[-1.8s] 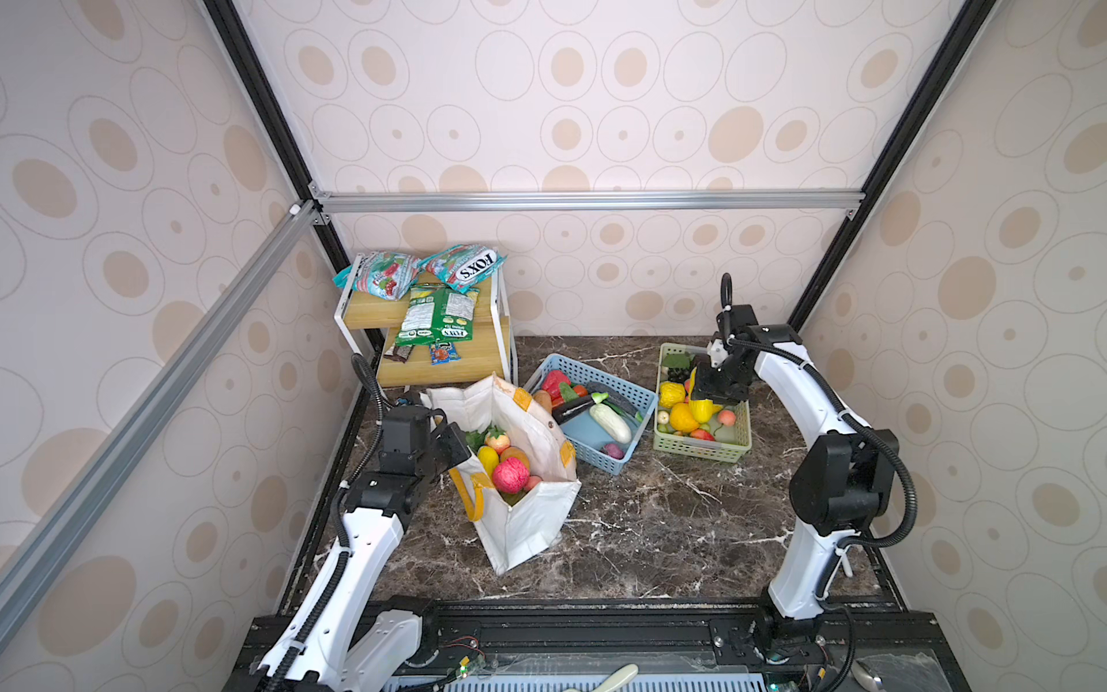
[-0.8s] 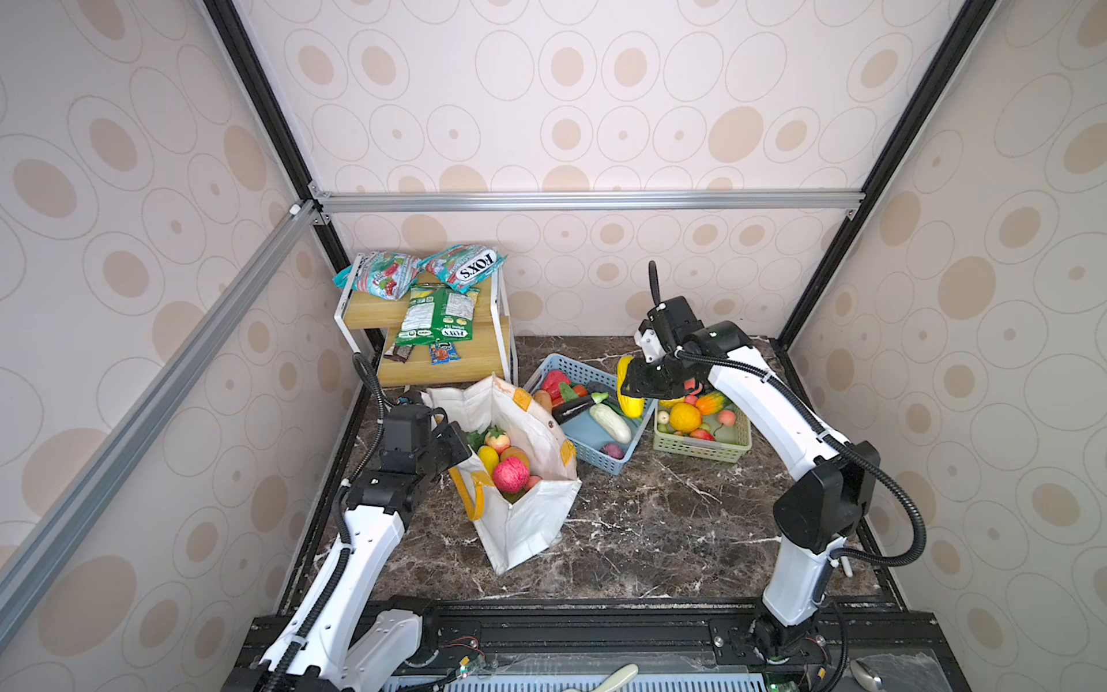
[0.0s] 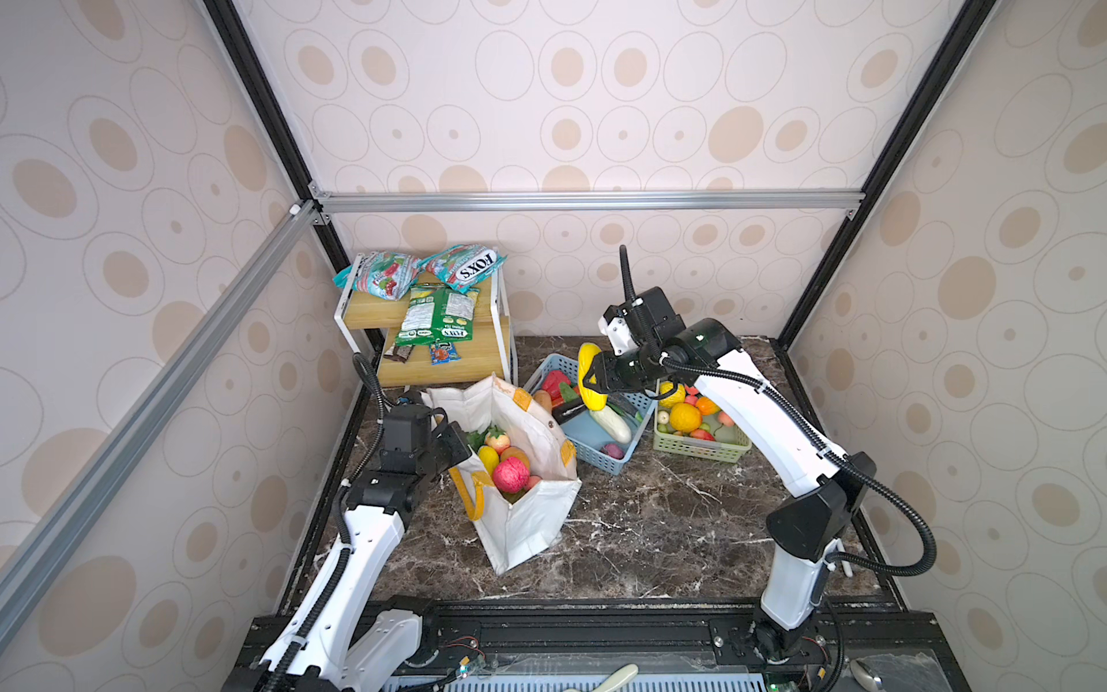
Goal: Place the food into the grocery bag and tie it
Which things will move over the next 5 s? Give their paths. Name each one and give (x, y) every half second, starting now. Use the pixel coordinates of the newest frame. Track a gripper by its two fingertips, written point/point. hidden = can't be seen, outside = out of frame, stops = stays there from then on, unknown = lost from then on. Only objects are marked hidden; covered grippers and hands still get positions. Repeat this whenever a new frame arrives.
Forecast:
long yellow mango: (592, 377) (561, 387) (533, 406) (515, 424) (515, 442) (514, 451) (516, 456) (526, 470) (522, 467) stops
robot's left gripper: (462, 434)/(462, 434) (462, 434)/(462, 434) (463, 433)/(463, 433) (463, 433)/(463, 433) (463, 433)/(463, 433) (463, 433)/(463, 433) (463, 433)/(463, 433) (462, 433)/(462, 433) (460, 436)/(460, 436) (446, 452)/(446, 452) (440, 458)/(440, 458)
robot's right gripper: (585, 383)/(603, 383) (555, 393)/(573, 391) (526, 410)/(544, 407) (509, 431)/(527, 427) (511, 453)/(528, 448) (511, 459)/(528, 454) (508, 460)/(525, 454) (513, 479)/(538, 470) (536, 438)/(565, 430) (571, 456)/(600, 460) (554, 466)/(573, 477)

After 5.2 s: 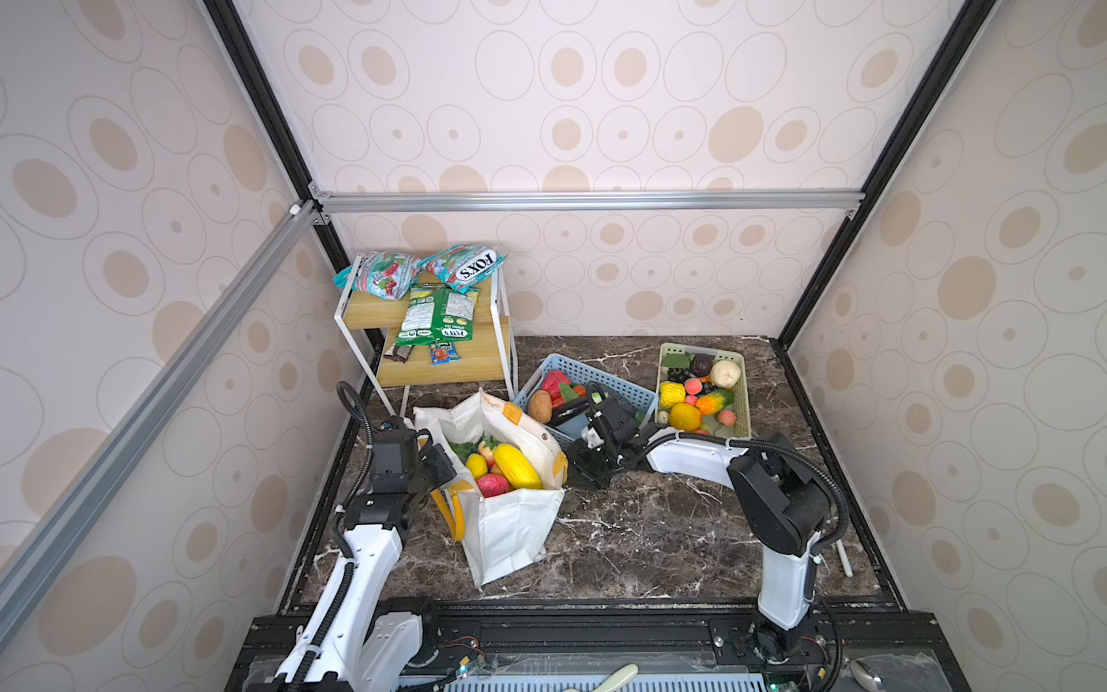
white grocery bag with yellow handles: (495, 483) (495, 483) (493, 481) (495, 481) (498, 481) (500, 481) (504, 477) (507, 476) (509, 476) (515, 477) (521, 476)
robot's left gripper: (441, 457)/(441, 457) (444, 456)/(444, 456) (448, 454)/(448, 454) (454, 449)/(476, 438) (436, 450)/(466, 433) (391, 475)/(413, 451) (431, 490)/(449, 471) (454, 478)/(461, 471) (437, 459)/(438, 458) (430, 401)/(431, 400) (456, 390)/(457, 389)
robot's right gripper: (554, 473)/(568, 484) (546, 468)/(552, 475) (563, 456)/(564, 457) (591, 424)/(592, 425) (599, 407)/(600, 407) (603, 400)/(604, 401) (606, 386)/(607, 386) (604, 387)/(605, 388) (600, 381)/(601, 381) (555, 385)/(556, 385) (511, 426)/(512, 426)

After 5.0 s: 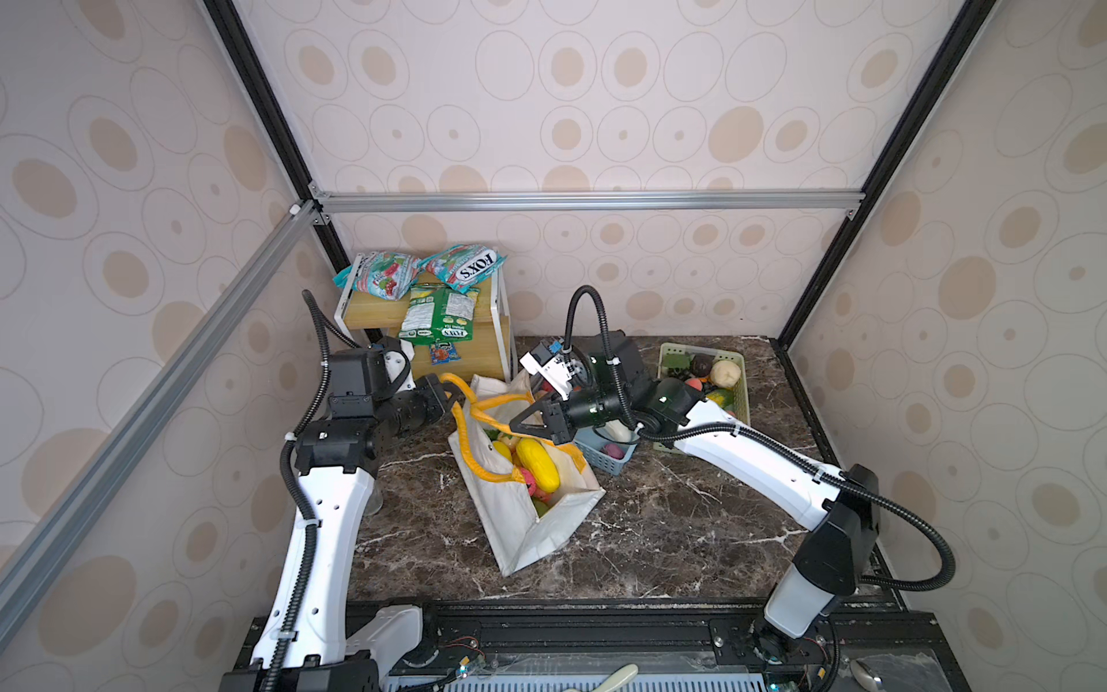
robot's left gripper: (456, 390)/(457, 389) (457, 390)/(458, 389) (456, 397)/(458, 396) (473, 400)/(481, 392) (458, 386)/(485, 364) (470, 356)/(486, 337) (476, 341)/(498, 317) (405, 440)/(427, 419) (443, 493)/(457, 472) (463, 469)/(465, 465) (449, 434)/(450, 433)
robot's right gripper: (511, 426)/(512, 426) (494, 432)/(495, 431) (493, 430)/(494, 429) (475, 432)/(476, 432) (471, 414)/(472, 414) (477, 411)/(477, 411) (490, 392)/(491, 392) stops

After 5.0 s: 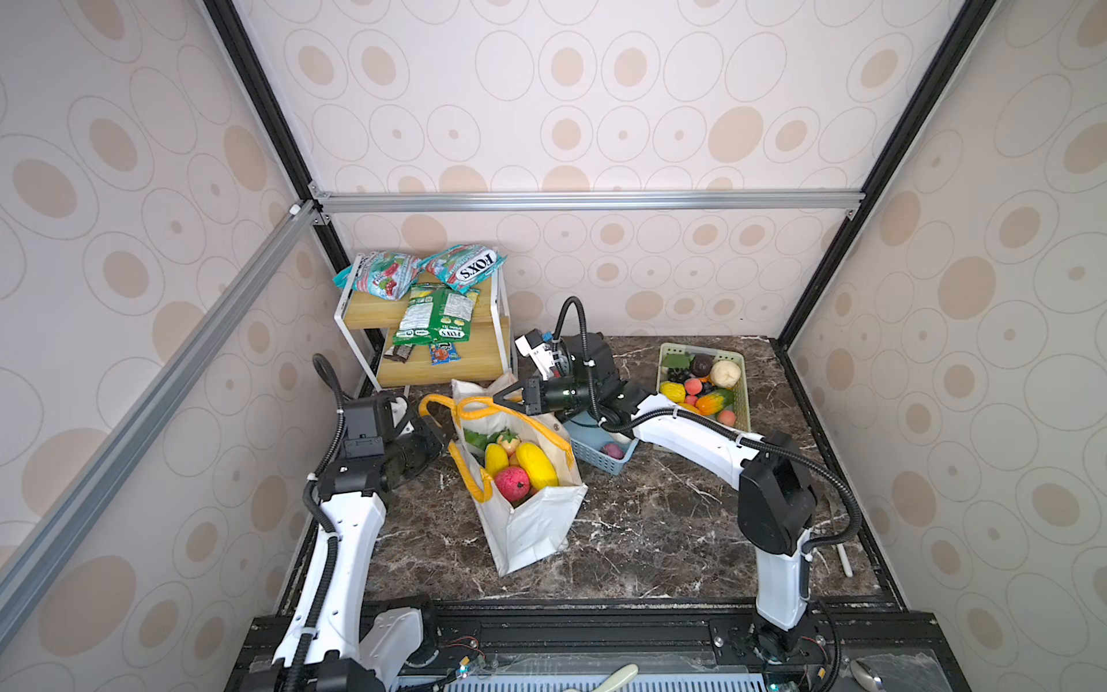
robot's left gripper: (449, 434)/(450, 433) (450, 383)/(450, 382) (460, 357)/(461, 356) (496, 363)/(503, 349) (510, 349)/(525, 330) (506, 351)/(529, 333) (473, 358)/(517, 336) (451, 386)/(480, 370) (460, 387)/(486, 376) (458, 395)/(475, 385) (471, 392)/(482, 377)
robot's right gripper: (494, 399)/(495, 399) (509, 390)/(510, 390) (489, 406)/(489, 405) (478, 397)/(478, 397) (494, 379)/(494, 380) (513, 371)/(513, 371) (510, 369)/(511, 369) (510, 369)/(510, 369) (502, 369)/(502, 370) (500, 376)/(500, 376) (493, 383)/(493, 383)

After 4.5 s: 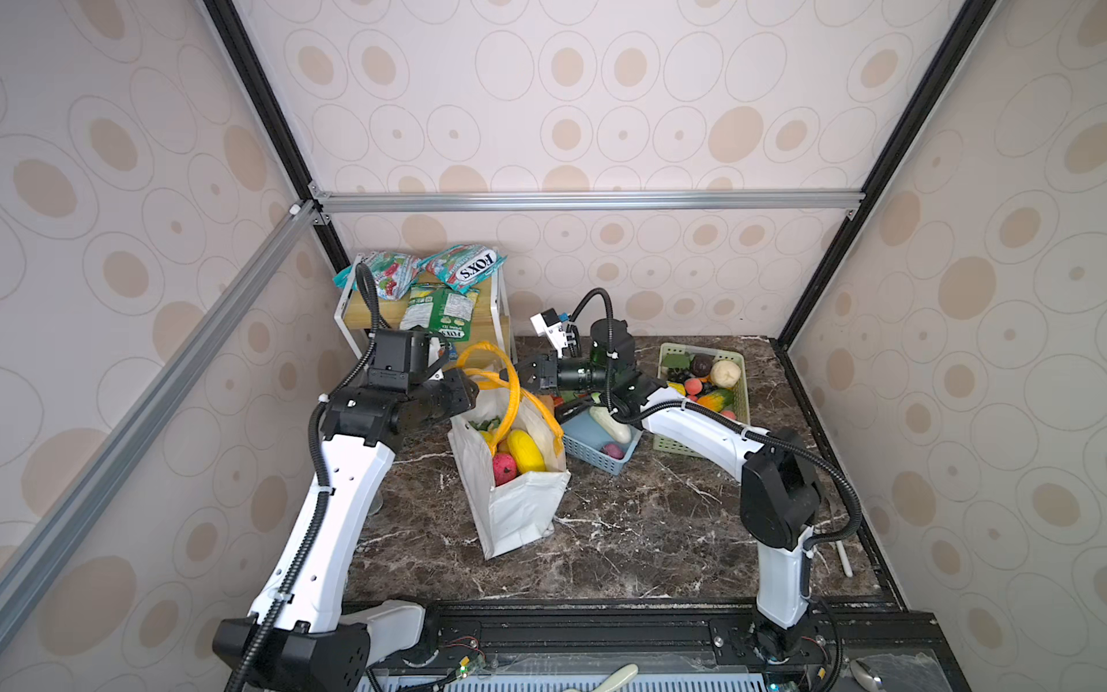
long yellow mango: (524, 453) (524, 453) (524, 453) (522, 453) (518, 459) (513, 470) (512, 486) (503, 488) (495, 485) (497, 480) (486, 474)
white grocery bag with yellow handles: (507, 460) (507, 460) (507, 460) (507, 460) (505, 463) (500, 470) (495, 486) stops
robot's left gripper: (461, 394)/(477, 386) (470, 393)/(481, 378) (476, 379)/(478, 374) (485, 371)/(486, 370) (490, 366)/(491, 365) (496, 362)/(497, 361) (501, 361)/(501, 360) (515, 362)/(516, 361) (526, 353)/(526, 352) (531, 343)/(531, 341) (521, 339)/(522, 337)
robot's right gripper: (500, 375)/(501, 376) (493, 382)/(493, 383) (489, 389)/(489, 389) (517, 386)/(519, 386) (519, 426)/(520, 423) (492, 435)/(485, 426) (508, 457)/(500, 443) (492, 458)/(484, 437) (486, 449)/(481, 423) (485, 441)/(482, 411) (469, 413)/(476, 394)

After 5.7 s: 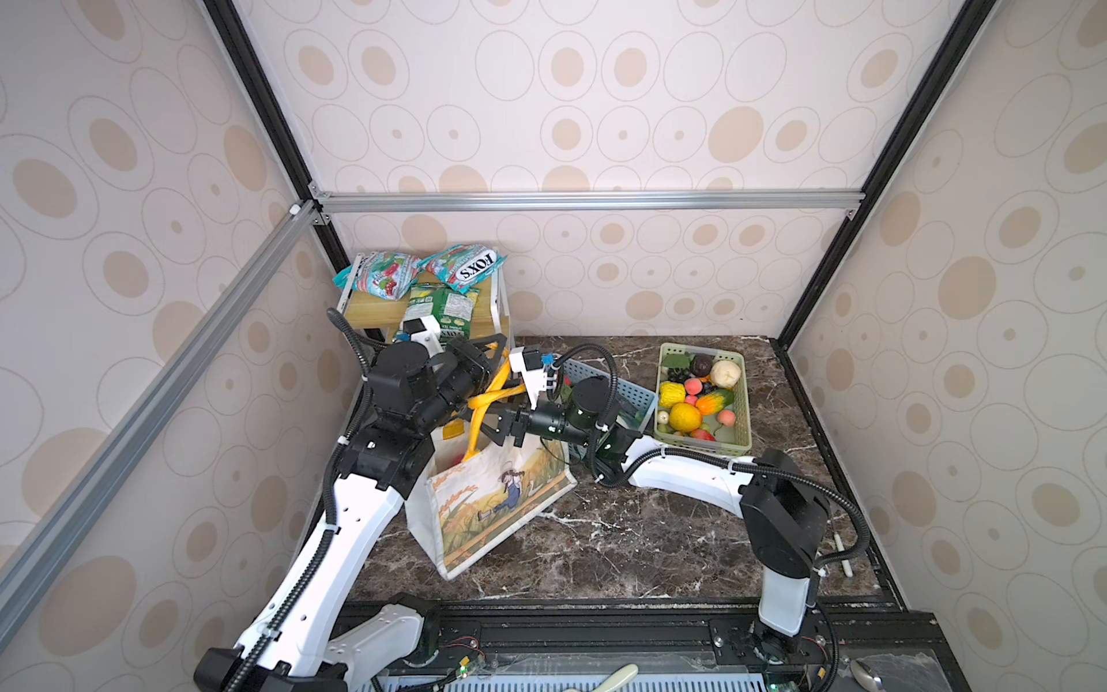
long yellow mango: (477, 471) (484, 483) (495, 492) (503, 501) (502, 502) (500, 500) hidden hidden hidden hidden hidden
robot's left gripper: (506, 340)/(506, 338) (507, 355)/(507, 353) (519, 353)/(520, 352) (496, 389)/(515, 377) (503, 410)/(505, 409) (516, 396)/(517, 395) (521, 389)/(521, 388) (519, 386)/(519, 384) (501, 366)/(501, 365) (495, 358)/(496, 357) (490, 354)/(490, 353)
robot's right gripper: (463, 408)/(474, 390) (483, 448)/(487, 426) (483, 457)/(483, 433) (493, 448)/(498, 429) (492, 457)/(496, 439) (487, 481)/(484, 450) (472, 476)/(465, 439) (458, 467)/(457, 430) (436, 443)/(441, 412) (433, 424)/(438, 407) (430, 419)/(435, 405)

